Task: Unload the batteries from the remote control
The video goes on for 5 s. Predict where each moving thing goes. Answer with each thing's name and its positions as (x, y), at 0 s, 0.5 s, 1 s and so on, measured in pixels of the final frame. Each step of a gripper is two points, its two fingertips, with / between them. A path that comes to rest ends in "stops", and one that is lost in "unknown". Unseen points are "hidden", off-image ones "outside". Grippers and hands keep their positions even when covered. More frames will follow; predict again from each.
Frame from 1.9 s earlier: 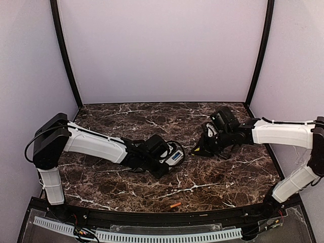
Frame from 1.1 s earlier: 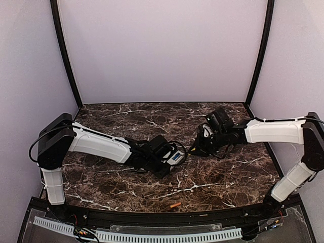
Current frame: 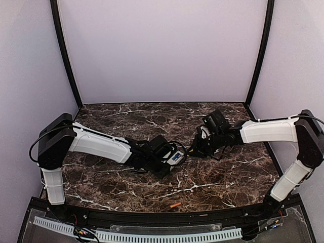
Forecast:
white remote control: (172, 160) (172, 161) (172, 161) (172, 161) (172, 161) (172, 161) (173, 162) (158, 157) (131, 149) (115, 152) (113, 153)
blue battery: (177, 156) (176, 157) (176, 157) (185, 151) (189, 149) stops
yellow-handled screwdriver: (190, 151) (190, 152) (190, 154) (189, 155) (189, 155) (190, 154) (192, 151) (198, 144) (203, 139) stops
robot's left gripper: (162, 168)/(168, 172) (162, 168)/(168, 172) (162, 168)/(168, 172) (162, 168)/(168, 172) (162, 168)/(168, 172) (162, 168)/(168, 172) (162, 167)/(167, 173) (153, 159)/(158, 165) (121, 153)/(128, 156) (108, 156)/(115, 158) (105, 156)/(118, 159)
robot's right gripper: (187, 153)/(190, 154) (187, 153)/(189, 155) (187, 155)/(189, 156) (186, 156)/(188, 157) (186, 156)/(188, 157) (187, 155)/(189, 156) (188, 153)/(191, 154) (197, 143)/(200, 144) (200, 138)/(203, 139) stops

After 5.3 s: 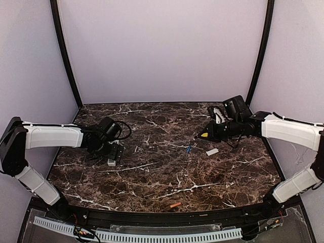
yellow-handled screwdriver: (202, 136) (193, 133) (179, 145) (176, 146) (176, 146) (175, 146) (170, 149) (157, 141) (140, 143) (131, 145) (131, 147)
robot's left gripper: (101, 149)/(120, 155) (123, 133)/(138, 145) (160, 141)/(165, 156) (169, 150)/(171, 158) (169, 154)/(169, 157) (169, 154)/(170, 157) (165, 155)/(166, 158) (151, 148)/(153, 150) (130, 149)/(133, 150) (128, 153)/(130, 154) (127, 153)/(131, 154)
robot's right gripper: (199, 136)/(201, 137) (188, 134)/(190, 135) (172, 148)/(174, 148) (169, 150)/(170, 150) (169, 151)/(170, 151) (167, 149)/(171, 150) (168, 142)/(177, 143) (180, 123)/(193, 125) (183, 121)/(197, 123) (185, 124)/(199, 126) (185, 124)/(199, 126)

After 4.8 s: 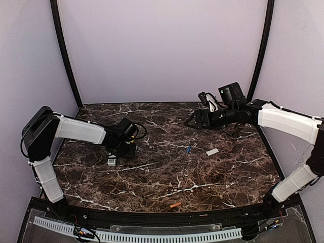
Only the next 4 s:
robot's left gripper: (128, 153)/(131, 154) (127, 153)/(133, 154) (118, 138)/(137, 140) (90, 121)/(110, 124) (65, 125)/(84, 125) (67, 131)/(84, 131) (72, 132)/(90, 133) stops
robot's right gripper: (185, 124)/(199, 126) (186, 124)/(200, 126) (189, 117)/(204, 116) (207, 105)/(226, 103) (236, 114)/(254, 116) (242, 127)/(260, 127) (244, 128)/(260, 128) (240, 126)/(257, 124) (240, 126)/(257, 124)

